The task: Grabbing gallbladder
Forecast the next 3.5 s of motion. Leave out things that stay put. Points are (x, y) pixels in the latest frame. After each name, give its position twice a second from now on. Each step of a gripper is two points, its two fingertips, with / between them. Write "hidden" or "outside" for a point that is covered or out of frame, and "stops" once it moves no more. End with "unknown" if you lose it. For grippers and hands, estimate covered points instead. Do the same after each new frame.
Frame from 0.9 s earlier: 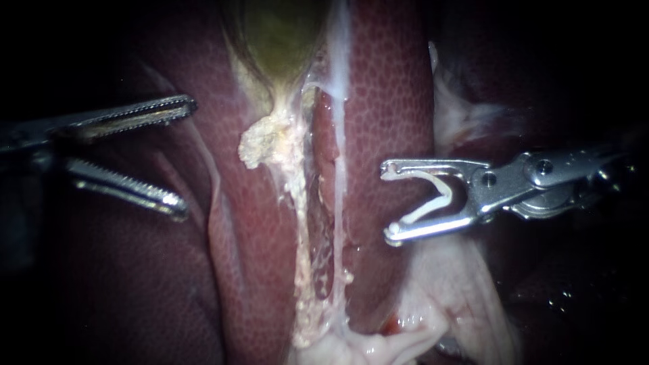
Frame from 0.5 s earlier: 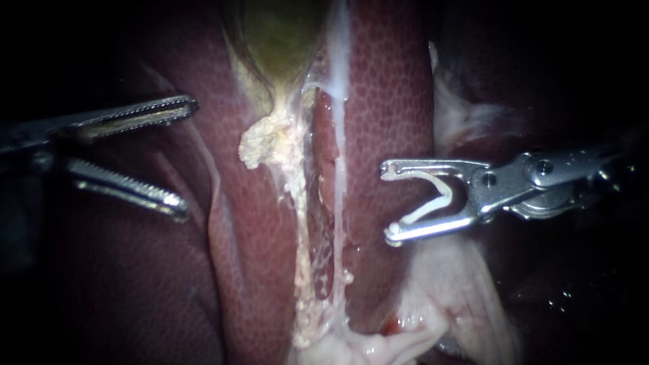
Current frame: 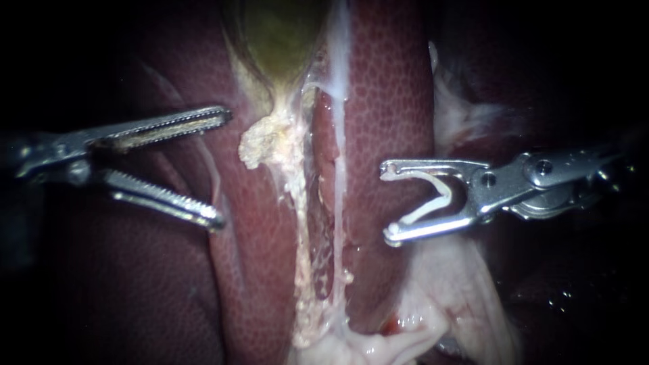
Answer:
green gallbladder with pale neck: (280, 63) (280, 63) (280, 63) (280, 63) (280, 63) (274, 58) (258, 48) (253, 45)
left gripper: (228, 115)/(221, 222) (256, 112)/(251, 218) (270, 117)/(267, 203) (275, 125)/(273, 179) (280, 133)/(279, 155) (258, 123)/(258, 131) (207, 96)/(207, 104) (195, 89)/(195, 98)

